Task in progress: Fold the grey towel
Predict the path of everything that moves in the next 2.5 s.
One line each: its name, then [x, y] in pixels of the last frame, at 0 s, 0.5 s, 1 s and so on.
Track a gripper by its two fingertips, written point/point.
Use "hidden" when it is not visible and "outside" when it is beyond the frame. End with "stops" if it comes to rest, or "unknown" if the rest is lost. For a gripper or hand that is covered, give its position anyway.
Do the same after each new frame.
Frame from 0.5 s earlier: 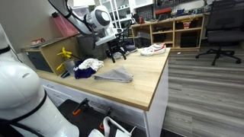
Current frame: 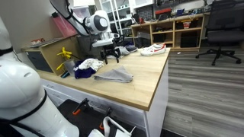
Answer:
gripper: [118, 63]/[108, 64] [117, 63]/[107, 64] [114, 63]/[108, 63] [110, 56]/[100, 57] [101, 49]/[91, 50] [96, 42]/[87, 43]

